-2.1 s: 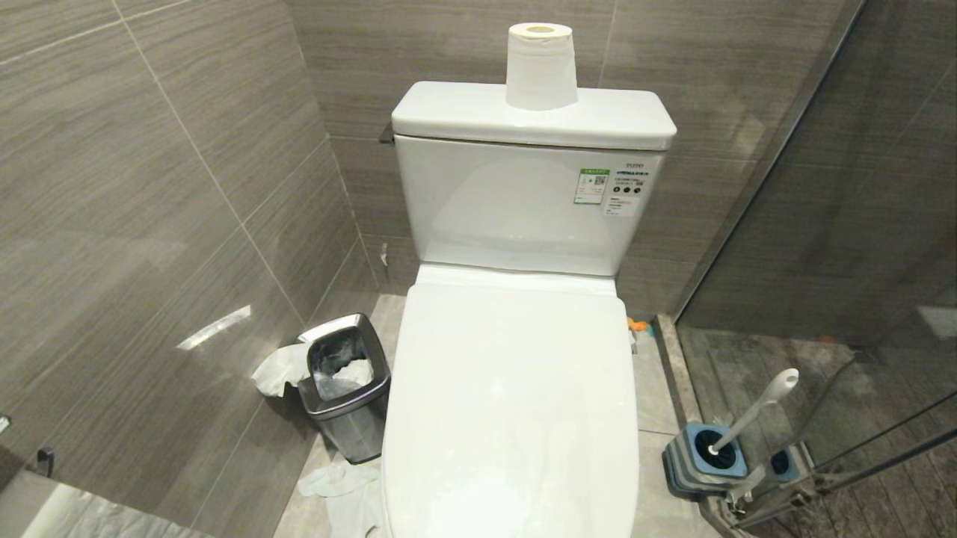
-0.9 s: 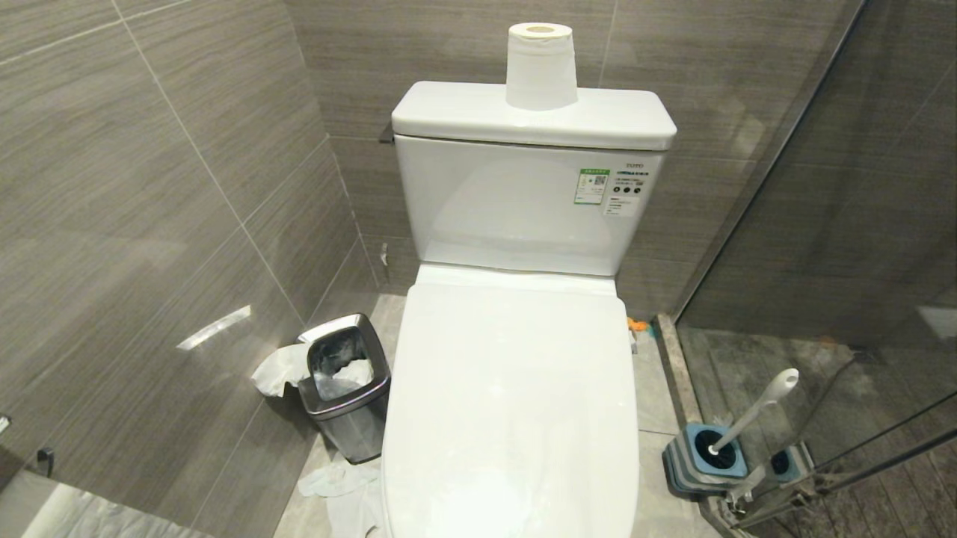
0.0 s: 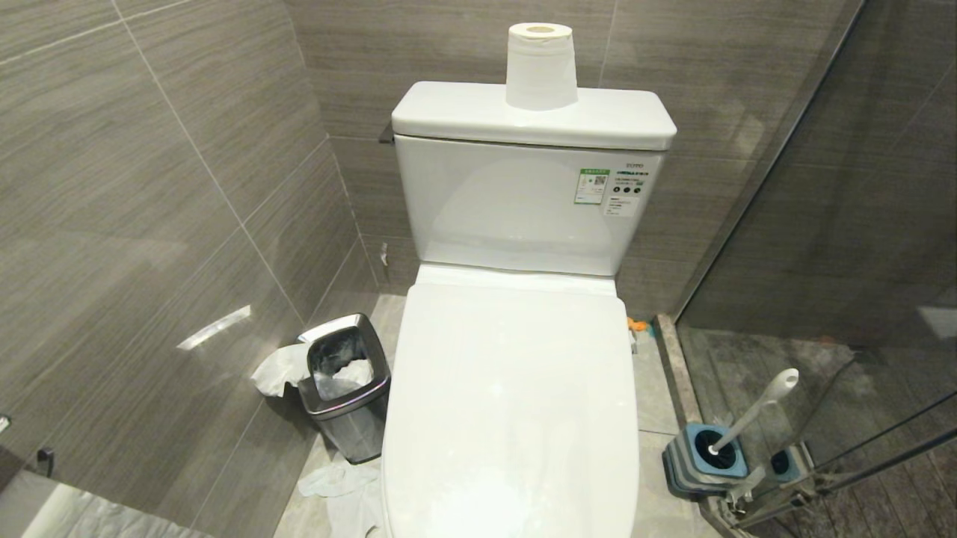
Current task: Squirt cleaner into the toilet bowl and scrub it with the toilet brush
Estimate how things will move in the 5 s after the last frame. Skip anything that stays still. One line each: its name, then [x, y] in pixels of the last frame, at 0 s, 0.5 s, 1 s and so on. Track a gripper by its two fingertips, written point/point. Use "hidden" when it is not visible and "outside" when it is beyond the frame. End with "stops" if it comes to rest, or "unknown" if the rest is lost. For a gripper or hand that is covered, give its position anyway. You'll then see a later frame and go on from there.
robot's left gripper: outside outside outside outside outside outside [109, 212]/[112, 213] [215, 246]/[217, 247] [271, 259]/[273, 260] [301, 301]/[302, 301] [341, 332]/[342, 332]

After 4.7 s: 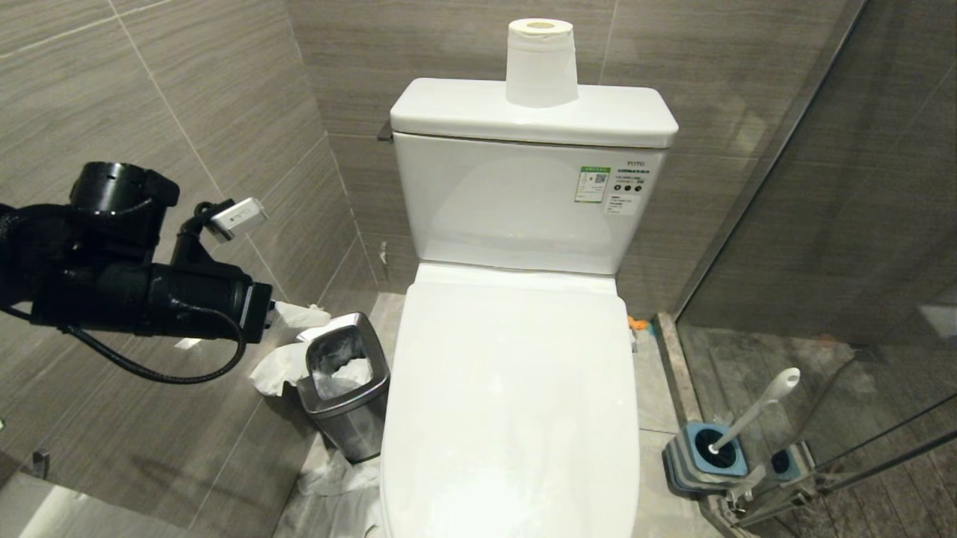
robot's left gripper: [321, 318]/[322, 318] [353, 329]/[354, 328] [352, 339]/[353, 339] [352, 353]/[355, 343] [346, 377]/[350, 351] [354, 389]/[354, 364] [348, 402]/[346, 377] [333, 393]/[331, 366] [328, 398]/[325, 368] [326, 404]/[322, 371] [324, 408]/[320, 373]

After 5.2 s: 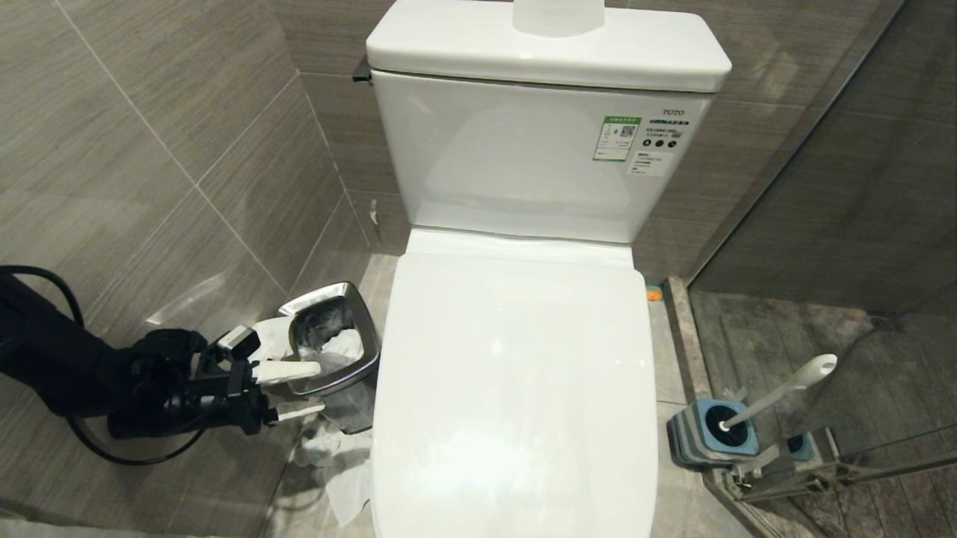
robot's left gripper: [322, 406]/[318, 372] [303, 400]/[285, 362] [322, 433]/[304, 415] [317, 464]/[299, 452] [331, 489]/[314, 484] [352, 492]/[334, 500] [363, 498]/[355, 514] [369, 498]/[372, 520] [374, 500]/[379, 525] stops

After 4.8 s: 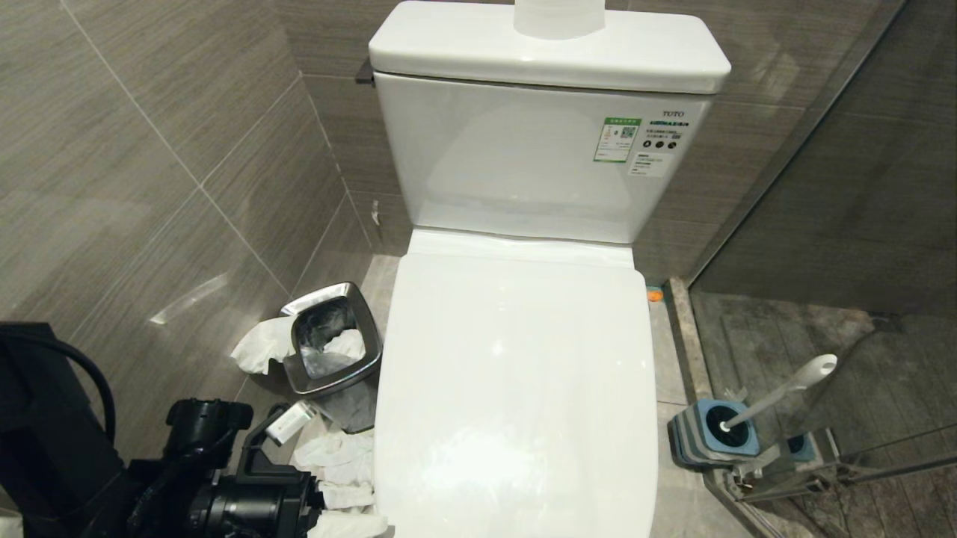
robot's left gripper: [371, 495]/[385, 521] [365, 502]/[380, 522] [364, 498]/[379, 524] [357, 485]/[370, 506] [352, 479]/[353, 499] [359, 484]/[367, 510] [362, 488]/[371, 516] [367, 498]/[377, 531] [371, 502]/outside [372, 498]/[387, 537] [380, 488]/[398, 536]

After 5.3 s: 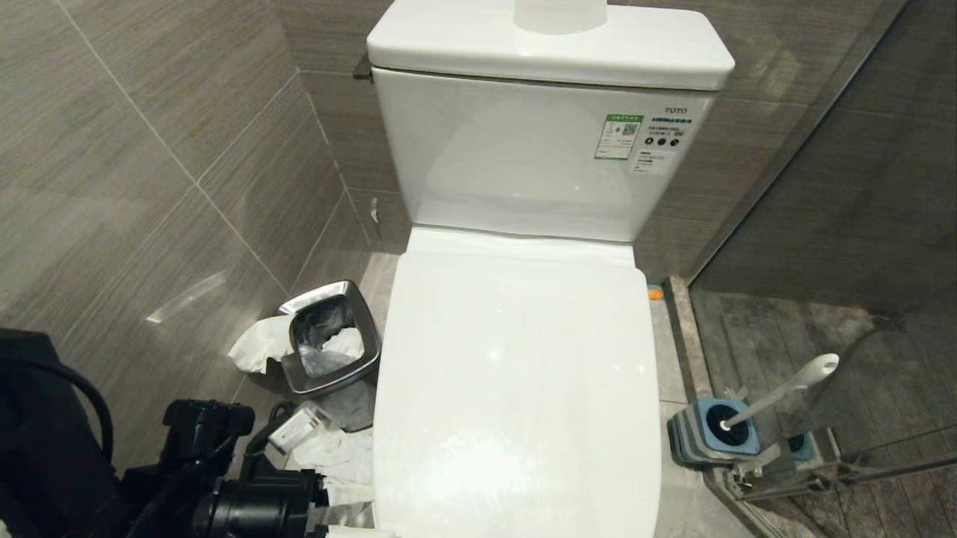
white toilet lid: [517, 418] [519, 418] [519, 418] [521, 418] [524, 417] [527, 415] [528, 411] [534, 407] stops
robot's left gripper: [386, 497]/outside [393, 522]/outside [378, 507]/outside [372, 508]/outside outside [395, 512]/outside [394, 497]/outside [393, 458]/outside [394, 418]/[324, 498] [386, 405]/[320, 479] [370, 429]/[301, 501]

